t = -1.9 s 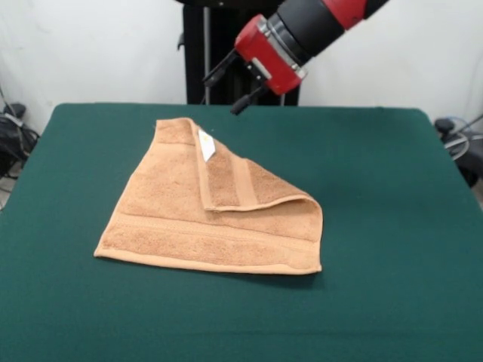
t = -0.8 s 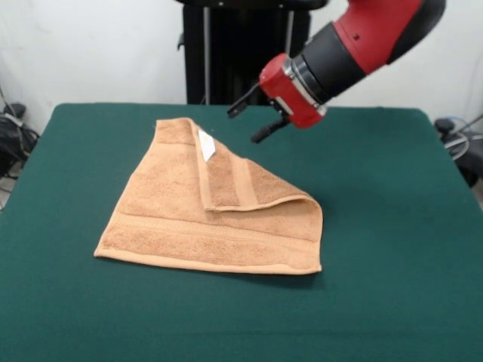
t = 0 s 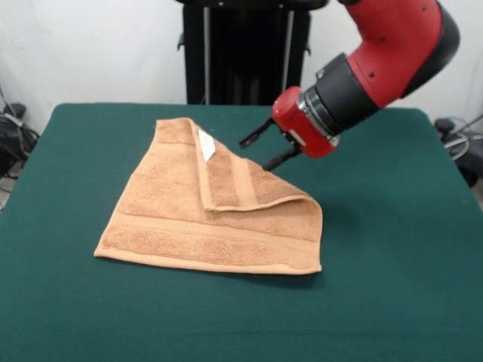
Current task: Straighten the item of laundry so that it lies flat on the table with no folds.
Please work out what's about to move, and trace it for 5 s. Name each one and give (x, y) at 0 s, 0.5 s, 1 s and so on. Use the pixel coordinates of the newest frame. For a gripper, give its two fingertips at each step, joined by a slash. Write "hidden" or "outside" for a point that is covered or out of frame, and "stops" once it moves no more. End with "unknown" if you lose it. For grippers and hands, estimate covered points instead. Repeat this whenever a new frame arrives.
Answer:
gripper: (262, 167)/(245, 152) (270, 179)/(253, 164) (276, 178)/(259, 163) (266, 188)/(248, 174) (258, 190)/(241, 176) (256, 194)/(239, 180) (260, 195)/(242, 181) (260, 195)/(242, 180) (262, 194)/(244, 179) (261, 195)/(243, 181) (264, 198)/(247, 185)

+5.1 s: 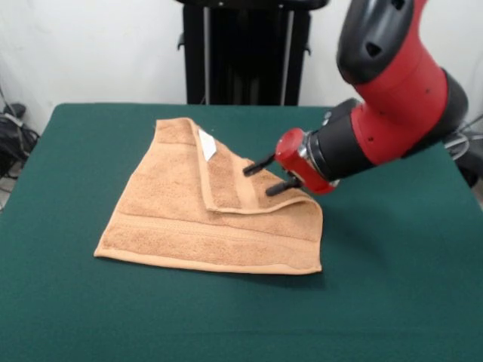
gripper: (264, 193)/(248, 180) (281, 158)/(267, 144) (288, 153)/(273, 139) (298, 146)/(282, 130) (302, 154)/(285, 139) (302, 170)/(286, 156) (293, 202)/(276, 189) (291, 206)/(274, 194) (302, 205)/(285, 194) (306, 202)/(289, 190) (307, 201)/(290, 189)

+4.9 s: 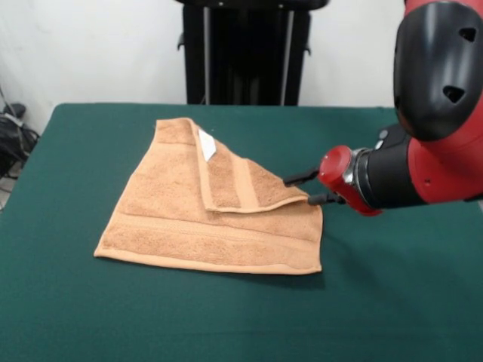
gripper: (307, 201)/(290, 189) (307, 202)/(289, 189) (297, 203)/(279, 191) (289, 209)/(270, 197) (275, 215)/(256, 203) (272, 215)/(253, 203) (272, 215)/(253, 203) (270, 222)/(250, 210) (266, 226)/(246, 213) (258, 223)/(238, 211) (244, 215)/(224, 202)

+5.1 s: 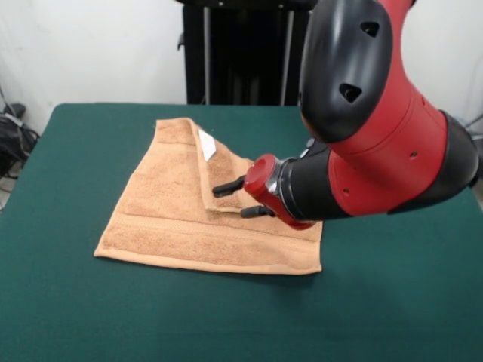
gripper: (241, 214)/(221, 200) (242, 209)/(221, 195) (234, 173)/(215, 158) (231, 167)/(213, 151) (235, 169)/(217, 154) (238, 182)/(220, 168) (236, 198)/(218, 186) (231, 202)/(214, 190) (233, 203)/(215, 191) (231, 205)/(214, 193) (226, 214)/(207, 203)

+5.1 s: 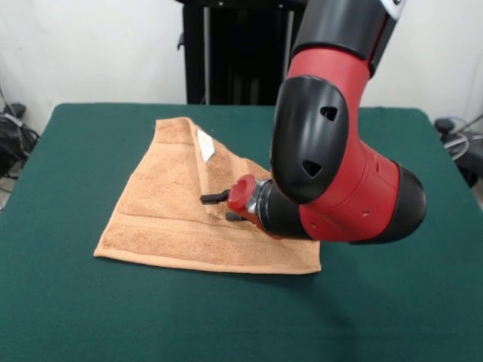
gripper: (226, 217)/(208, 206) (226, 216)/(208, 205) (226, 220)/(208, 209) (227, 220)/(208, 210) (227, 221)/(208, 210) (227, 221)/(208, 210) (227, 221)/(208, 211) (227, 222)/(208, 211) (228, 220)/(209, 210) (235, 213)/(217, 202) (236, 207)/(217, 195)

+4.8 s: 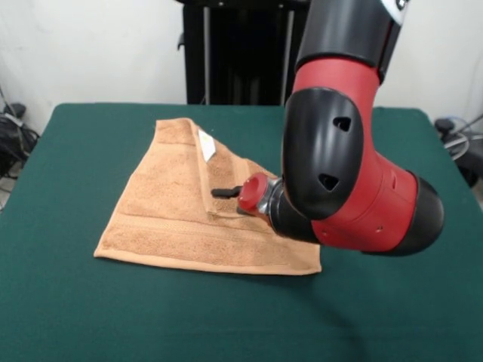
gripper: (237, 211)/(219, 200) (235, 207)/(216, 196) (230, 223)/(210, 212) (230, 227)/(210, 216) (230, 227)/(210, 216) (230, 227)/(210, 216) stops

